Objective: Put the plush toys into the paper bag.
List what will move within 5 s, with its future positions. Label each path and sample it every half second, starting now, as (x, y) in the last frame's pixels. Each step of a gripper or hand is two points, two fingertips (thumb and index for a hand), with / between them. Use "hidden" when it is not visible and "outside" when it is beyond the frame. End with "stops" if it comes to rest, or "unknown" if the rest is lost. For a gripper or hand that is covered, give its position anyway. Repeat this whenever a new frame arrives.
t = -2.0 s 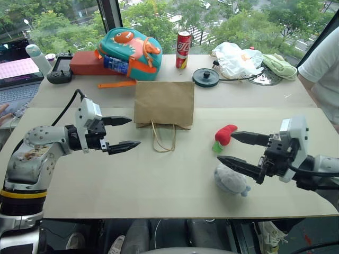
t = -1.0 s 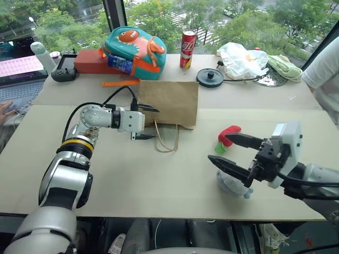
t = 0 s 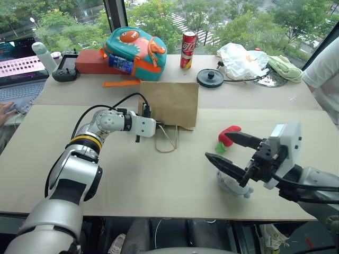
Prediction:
brown paper bag: (168, 106) (169, 106) (170, 112) (173, 113) (175, 114) stops
grey-blue plush toy: (234, 182) (234, 181) (231, 179) hidden (231, 179) (231, 179) (231, 179) hidden (231, 179) (234, 177) (236, 167)
left gripper: (164, 124)/(163, 126) (165, 107)/(164, 109) (166, 103)/(166, 105) (172, 105)/(172, 107) (176, 102)/(176, 104) (178, 101)/(178, 102) (177, 91)/(177, 93) (178, 90)/(177, 92) (179, 93)/(178, 95) stops
right gripper: (224, 134)/(205, 153) (214, 134)/(197, 154) (188, 141)/(173, 153) (183, 131)/(176, 135) (176, 126)/(170, 130) (172, 131)/(166, 135) (172, 134)/(166, 137) (180, 129)/(175, 131) (219, 133)/(203, 139) (235, 165)/(216, 176) (238, 162)/(221, 169)
human hand: (16, 111)/(14, 102) (2, 112)/(2, 109) (5, 115)/(2, 112) (6, 115)/(2, 113) (9, 115)/(4, 109) stops

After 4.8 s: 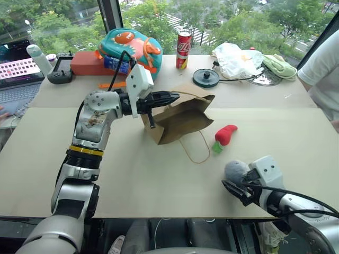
brown paper bag: (176, 113) (176, 113) (177, 112) (180, 110) (179, 110) (186, 116) (188, 115) (183, 105) (180, 104) (179, 109) (177, 108)
grey-blue plush toy: (239, 176) (232, 153) (199, 128) (179, 116) (169, 115) (170, 119) (169, 119) (167, 115) stops
left gripper: (180, 95)/(180, 97) (180, 95)/(180, 97) (181, 94)/(181, 97) (182, 94)/(181, 96) (182, 94)/(182, 96) (189, 100)/(188, 102) (186, 98)/(186, 101) (181, 96)/(181, 98) stops
right gripper: (239, 172)/(221, 181) (235, 147)/(220, 152) (202, 121)/(190, 126) (180, 107)/(169, 112) (180, 103)/(161, 108) (191, 122)/(171, 129) (188, 133)/(168, 140) (189, 130)/(168, 134) (190, 119)/(169, 124) (188, 119)/(165, 124) (191, 123)/(168, 127)

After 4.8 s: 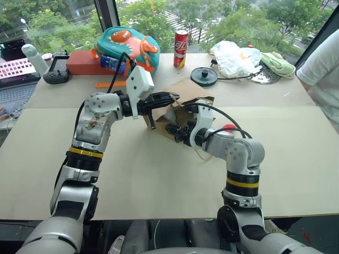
red chili plush toy: (224, 137) (224, 137) (224, 137) (222, 136) (220, 135) (221, 133) (233, 128) (225, 110) (198, 116) (181, 116) (181, 106)
left gripper: (180, 95)/(179, 97) (180, 95)/(179, 97) (179, 95)/(179, 97) (178, 94)/(178, 96) (177, 92)/(176, 94) (176, 92)/(176, 94) (176, 92)/(176, 94) (178, 87)/(177, 89) (176, 79)/(175, 81) stops
right gripper: (188, 122)/(165, 126) (194, 125)/(172, 129) (202, 127)/(181, 131) (219, 129)/(200, 131) (236, 130)/(220, 131) (227, 130)/(218, 132) (238, 125)/(229, 129) (232, 104)/(225, 106) (205, 111)/(198, 113) (187, 112)/(180, 115) (191, 98)/(176, 100)

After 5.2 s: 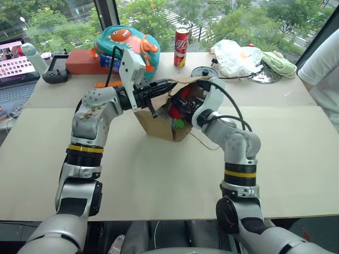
brown paper bag: (174, 110) (175, 110) (175, 110) (176, 110) (174, 110) (174, 110) (175, 112) (178, 116) (181, 120) stops
grey-blue plush toy: (164, 119) (164, 119) (164, 119) (164, 119) (163, 119) (163, 119) (167, 123) (175, 129) (182, 134) stops
red chili plush toy: (180, 107) (179, 109) (178, 111) (178, 111) (177, 111) (177, 111) (181, 114) (187, 120) (194, 125) stops
left gripper: (177, 81)/(177, 83) (177, 82)/(177, 84) (177, 83)/(177, 85) (178, 83)/(178, 85) (178, 83)/(178, 85) (178, 83)/(177, 85) (175, 84)/(175, 86) (170, 87)/(170, 90) (165, 91)/(165, 93) (165, 90)/(173, 95) (159, 96)/(169, 102)
right gripper: (191, 96)/(172, 98) (197, 110)/(183, 111) (204, 124)/(195, 123) (188, 135)/(184, 136) (189, 130)/(183, 131) (205, 127)/(193, 128) (206, 120)/(193, 121) (197, 108)/(188, 109) (189, 96)/(184, 97) (203, 105)/(187, 108) (215, 121)/(199, 126)
human hand: (6, 116)/(2, 108) (7, 116)/(3, 108) (8, 116)/(4, 108) (7, 116)/(3, 109) (5, 117)/(1, 111) outside outside outside outside (20, 119)/(27, 107) (22, 116)/(26, 106)

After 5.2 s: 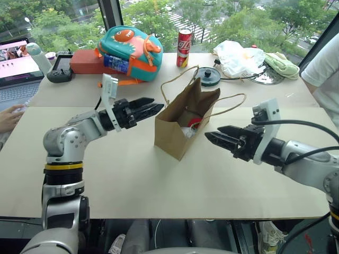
brown paper bag: (182, 120) (185, 121) (184, 121) (187, 121) (190, 122) (193, 123) (192, 119) (191, 121) (179, 136) (170, 159) (169, 165)
left gripper: (155, 99)/(164, 105) (151, 120)/(159, 133) (161, 126)/(169, 142) (166, 125)/(172, 138) (171, 125)/(176, 134) (174, 127)/(175, 129) (173, 123)/(174, 125) (170, 124)/(171, 126) (154, 133)/(155, 135) (140, 146)/(141, 148) (141, 156)/(142, 158)
right gripper: (217, 129)/(204, 134) (209, 132)/(204, 133) (190, 126)/(186, 128) (185, 125)/(182, 127) (181, 124)/(178, 126) (181, 122)/(179, 124) (190, 117)/(188, 119) (203, 116)/(201, 118) (230, 122)/(228, 124) (252, 128)/(251, 130) (245, 136)/(244, 138)
human hand: (23, 113)/(25, 105) (27, 110)/(32, 102) (28, 106)/(35, 96) outside outside outside outside outside outside outside outside

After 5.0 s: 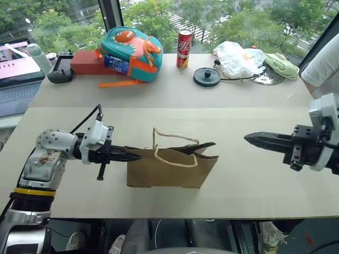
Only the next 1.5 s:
left gripper: (141, 156)/(142, 158) (134, 149)/(132, 166) (119, 137)/(117, 149) (117, 115)/(123, 124)
right gripper: (245, 136)/(244, 138) (242, 138)/(240, 140) (240, 140)/(239, 141) (246, 124)/(245, 126)

